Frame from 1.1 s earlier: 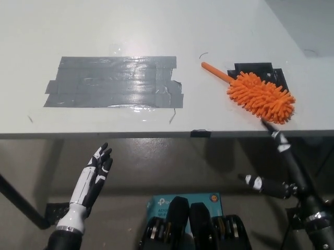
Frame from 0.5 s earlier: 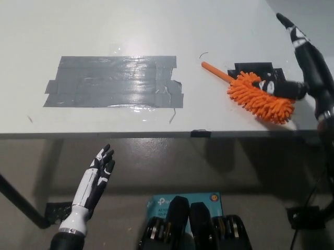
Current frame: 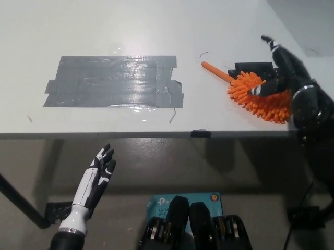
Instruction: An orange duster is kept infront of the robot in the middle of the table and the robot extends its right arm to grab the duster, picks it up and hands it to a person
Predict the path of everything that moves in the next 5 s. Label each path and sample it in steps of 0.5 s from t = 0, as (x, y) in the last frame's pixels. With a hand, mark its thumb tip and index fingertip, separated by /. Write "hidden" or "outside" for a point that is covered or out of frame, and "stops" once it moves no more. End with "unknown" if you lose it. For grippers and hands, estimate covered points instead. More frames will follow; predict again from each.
orange duster: (255, 94) (255, 94) (256, 93) (256, 93) (256, 89) (261, 84) (264, 83) (269, 83) (254, 68) (230, 65) (217, 76)
left robot hand: (114, 160)/(109, 144) (115, 159)/(109, 142) (116, 158)/(109, 141) (116, 158)/(110, 141) (116, 156)/(110, 139) (115, 153)/(109, 136) (113, 151)/(109, 135) stops
right robot hand: (249, 92)/(262, 37) (238, 110)/(256, 64) (237, 110)/(261, 68) (239, 109)/(264, 69) (252, 99)/(267, 67) (256, 92)/(263, 64) (260, 88)/(271, 66) (267, 76)/(281, 69) (258, 61)/(271, 61) (238, 59)/(251, 62) (224, 72)/(236, 70)

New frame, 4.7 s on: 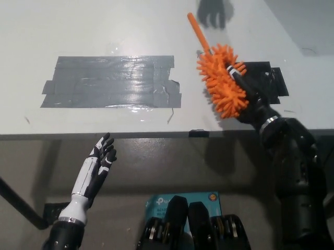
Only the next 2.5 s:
orange duster: (220, 71) (214, 80) (213, 38) (212, 4) hidden hidden
left robot hand: (115, 149)/(109, 133) (116, 150)/(109, 133) (116, 150)/(109, 133) (116, 151)/(108, 134) (116, 156)/(108, 139) (114, 161)/(109, 145)
right robot hand: (228, 66)/(241, 67) (222, 76)/(233, 72) (228, 80)/(225, 68) (239, 90)/(229, 66) (260, 122)/(268, 80) (255, 149)/(273, 108)

